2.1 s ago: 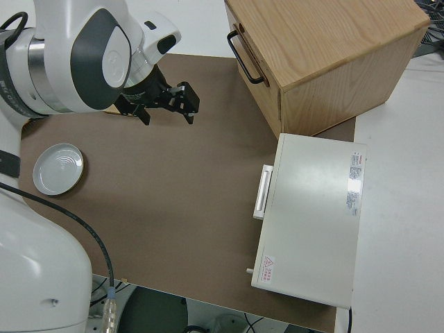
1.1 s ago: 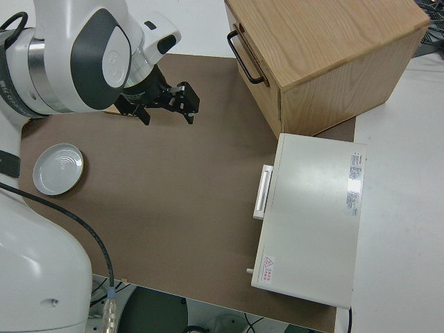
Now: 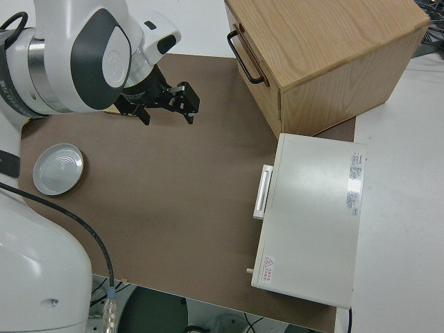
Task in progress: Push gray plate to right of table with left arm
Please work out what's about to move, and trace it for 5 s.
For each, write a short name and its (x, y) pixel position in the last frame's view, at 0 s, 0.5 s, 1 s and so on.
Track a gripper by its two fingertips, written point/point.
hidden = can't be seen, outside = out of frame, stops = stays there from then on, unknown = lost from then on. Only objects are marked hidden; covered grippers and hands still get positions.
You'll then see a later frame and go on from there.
gray plate: (58, 169) (58, 169) (58, 169) (58, 169) (58, 169) (58, 169) (61, 169) (67, 169) (79, 171) (96, 175) (113, 180)
left gripper: outside outside outside (38, 167)/(15, 175) (42, 173)/(27, 177) (42, 174)/(35, 177) (43, 174)/(40, 176) (49, 176)/(46, 178) (60, 179)/(57, 181) (77, 184)/(74, 186) (93, 190)/(90, 193)

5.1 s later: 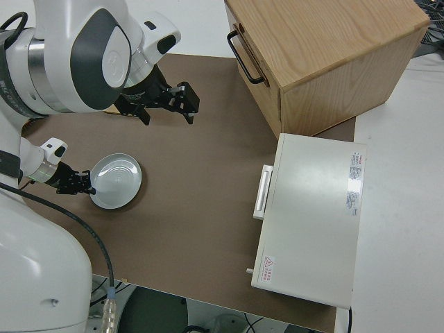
gray plate: (115, 181) (134, 184) (144, 186) (149, 188) (152, 189) stops
left gripper: (95, 191)/(92, 194) (113, 195)/(111, 197) (124, 199)/(120, 202) (130, 201)/(126, 205) (133, 202)/(129, 207) (127, 197)/(118, 203) (114, 188)/(98, 197) (101, 179)/(78, 190) (59, 158)/(34, 168) (33, 145)/(8, 155) outside

